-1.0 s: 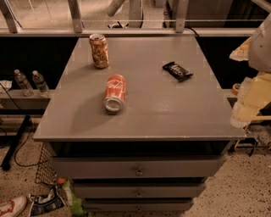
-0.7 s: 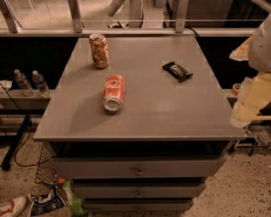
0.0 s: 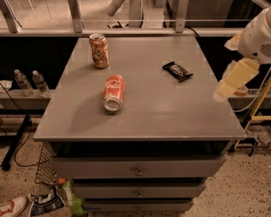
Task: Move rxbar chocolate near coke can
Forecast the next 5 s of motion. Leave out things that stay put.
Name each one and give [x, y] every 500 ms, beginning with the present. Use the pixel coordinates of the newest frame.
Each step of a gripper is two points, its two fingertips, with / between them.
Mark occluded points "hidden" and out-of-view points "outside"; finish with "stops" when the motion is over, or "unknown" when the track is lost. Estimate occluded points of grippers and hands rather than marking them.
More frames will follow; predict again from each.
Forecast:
robot gripper with yellow fingers: [218, 98]/[226, 45] [202, 75]/[221, 35] [188, 70]/[211, 40] [177, 71]/[201, 47] [172, 73]/[195, 52] [167, 75]/[189, 57] [166, 76]/[188, 62] [168, 74]/[185, 64] [172, 71]/[180, 66] [173, 69]/[180, 65] [171, 68]/[177, 62]

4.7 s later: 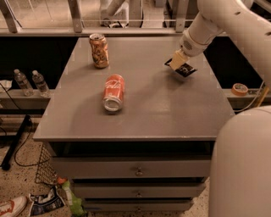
black rxbar chocolate bar: [181, 67] [177, 66] [175, 66] [175, 70] [171, 82] [164, 92] [156, 96] [152, 96] [148, 97] [147, 98] [147, 102]
robot gripper with yellow fingers: [173, 68]/[180, 63] [170, 68]/[176, 62] [168, 69]/[174, 62] [168, 73]/[173, 65] [165, 86]/[169, 77] [158, 97]/[162, 87] [151, 101]/[155, 91] [147, 102]/[151, 91] [144, 102]/[147, 91] [143, 103]/[146, 90] [143, 104]/[146, 89]

